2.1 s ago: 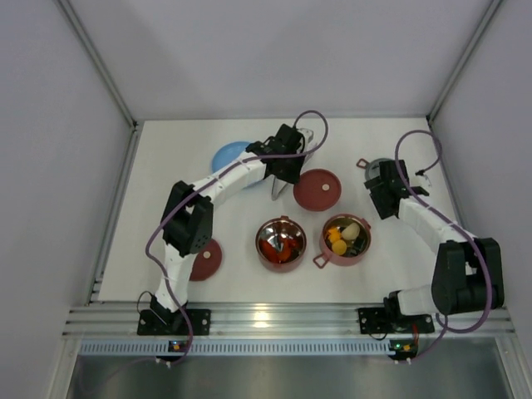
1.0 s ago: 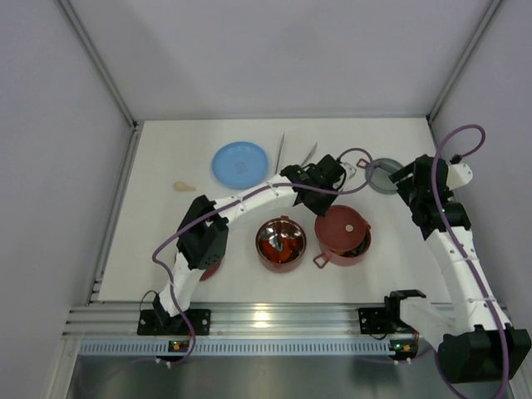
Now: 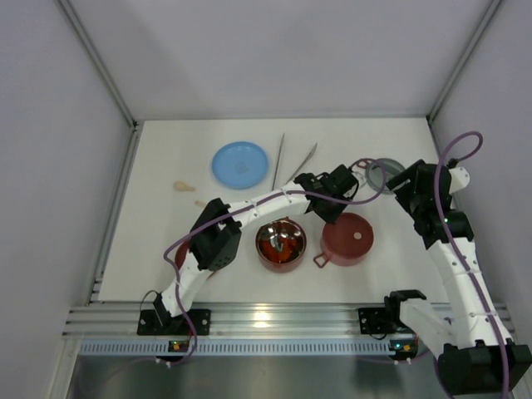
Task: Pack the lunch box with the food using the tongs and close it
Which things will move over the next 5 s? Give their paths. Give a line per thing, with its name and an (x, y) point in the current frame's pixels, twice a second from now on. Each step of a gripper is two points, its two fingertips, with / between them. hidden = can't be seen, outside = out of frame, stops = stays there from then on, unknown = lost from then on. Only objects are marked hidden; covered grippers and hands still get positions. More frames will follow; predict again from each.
robot's left gripper: (330, 218)/(331, 219) (327, 217)/(328, 218) (327, 217)/(329, 218) (330, 216)/(331, 217) (331, 216)/(332, 217) (329, 213)/(334, 218) (325, 203)/(336, 212) (330, 203)/(335, 207) (329, 225)/(331, 227) (328, 232)/(330, 234) (329, 232)/(331, 234)
robot's right gripper: (393, 179)/(408, 198) (389, 183)/(405, 201) (384, 203)/(386, 205) (377, 220)/(377, 221) (365, 236)/(366, 236) (363, 231)/(363, 231) (363, 230)/(363, 231) (371, 235)/(372, 235) (372, 236)/(372, 237) (372, 235)/(372, 236) (371, 214)/(371, 214)

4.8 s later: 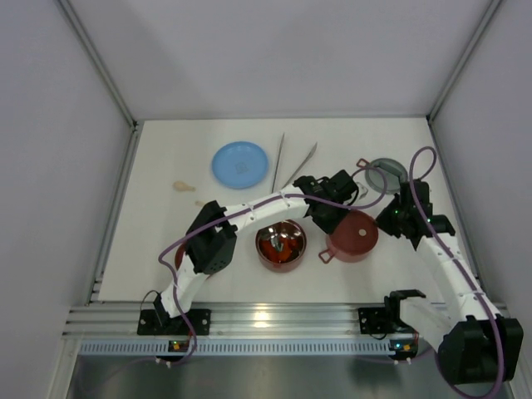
robot's left gripper: (329, 232)/(331, 234) (329, 231)/(331, 233) (328, 234)/(330, 236) (318, 226)/(323, 230) (336, 195)/(340, 198) (347, 219)/(349, 221) (344, 217)/(347, 219) (327, 199)/(334, 203) (234, 163)/(249, 161) (199, 197)/(213, 193) (202, 228)/(212, 224)
robot's right gripper: (375, 221)/(375, 222) (363, 213)/(363, 213) (354, 209)/(354, 209) (355, 209)/(356, 209) (355, 209)/(356, 210) (355, 209)/(356, 209) (355, 209)/(356, 209) (358, 210)/(358, 210) (364, 197)/(370, 201) (362, 194)/(373, 199) (360, 197)/(370, 202)

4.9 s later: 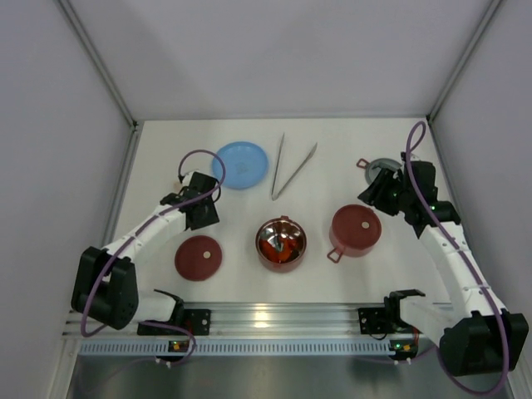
dark red round lid: (198, 258) (198, 258) (198, 257) (205, 244) (217, 222) (249, 222) (276, 235) (280, 240) stops
robot's left gripper: (202, 224)/(212, 220) (207, 235)/(216, 232) (210, 241)/(218, 239) (216, 241)/(216, 241) (233, 218)/(233, 218) (278, 220)/(278, 220) (300, 244)/(301, 245) (303, 250)/(304, 250) (302, 250)/(307, 252) (300, 248)/(310, 252) (299, 231)/(311, 237)
robot's right gripper: (360, 196)/(370, 201) (358, 202)/(368, 207) (358, 205)/(368, 210) (356, 208)/(366, 213) stops

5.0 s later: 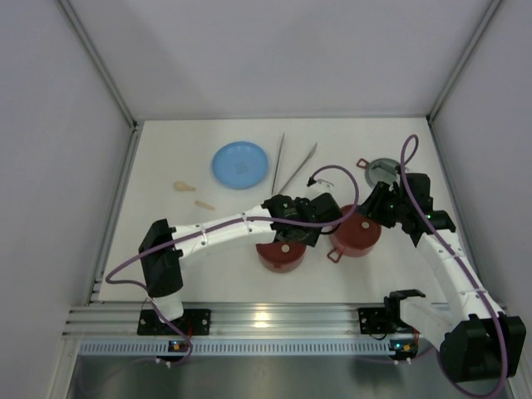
robot's left gripper: (297, 230)/(309, 235) (265, 227)/(271, 229) (273, 232)/(275, 232) (273, 231)/(275, 232) (274, 232)/(276, 233) (273, 232)/(276, 233) (273, 224)/(279, 225) (286, 290)/(287, 290) (287, 276)/(289, 276) (263, 254)/(265, 254) (259, 239)/(261, 239)
robot's right gripper: (357, 210)/(366, 215) (352, 208)/(360, 211) (337, 203)/(345, 204) (301, 225)/(307, 225) (292, 236)/(297, 236) (298, 223)/(304, 224) (289, 193)/(297, 193) (272, 203)/(279, 202) (267, 216)/(272, 215) (269, 212)/(274, 211) (276, 211)/(281, 211)

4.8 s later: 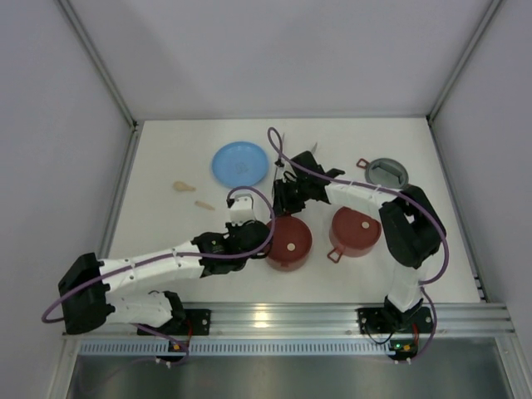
dark red round lid: (356, 226) (356, 226) (351, 228) (330, 236) (319, 234) (318, 234) (318, 234) (319, 235) (324, 235) stops
dark red round lid: (288, 239) (288, 239) (286, 240) (275, 241) (265, 240) (261, 233) (257, 225) (256, 217) (262, 212) stops
pink lunch box bowl with loop handle: (354, 231) (354, 231) (350, 233) (329, 241) (318, 239) (318, 239) (318, 239) (319, 240) (323, 240) stops
pink steel-lined lunch box bowl with red food: (288, 243) (288, 243) (286, 243) (275, 244) (265, 244) (261, 236) (257, 229) (256, 222) (262, 217) stops
robot's left gripper: (253, 236)/(255, 236) (268, 240)/(271, 240) (284, 256)/(287, 257) (285, 268)/(289, 270) (280, 275)/(284, 276) (255, 260)/(260, 260) (231, 246)/(236, 245) (229, 237)/(234, 236) (233, 225)/(239, 224) (274, 246)/(282, 247) (292, 245)/(303, 246)
robot's right gripper: (271, 217)/(276, 216) (299, 179)/(307, 179) (325, 233)/(333, 232) (301, 241)/(309, 239) (291, 237)/(299, 235) (292, 236)/(299, 235) (294, 237)/(302, 235) (299, 237)/(307, 236) (314, 231)/(325, 230) (352, 221)/(367, 224) (345, 220)/(360, 223)

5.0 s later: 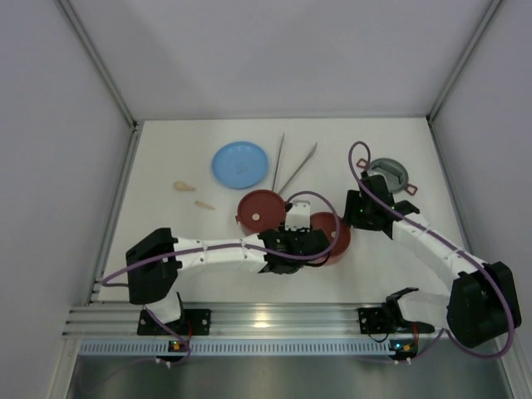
robot's left gripper: (293, 244)/(304, 245) (292, 245)/(302, 245) (292, 247)/(302, 247) (292, 246)/(305, 246) (293, 239)/(306, 238) (297, 242)/(309, 240) (300, 241)/(312, 239) (301, 241)/(312, 238) (300, 242)/(310, 239) (300, 242)/(309, 240) (299, 246)/(307, 243)
robot's right gripper: (344, 221)/(359, 223) (340, 218)/(350, 220) (346, 225)/(349, 226) (353, 241)/(356, 242) (351, 240)/(362, 243) (349, 238)/(361, 241) (346, 233)/(356, 236) (346, 230)/(353, 233) (347, 230)/(352, 232) (347, 232)/(352, 234) (341, 233)/(349, 236)

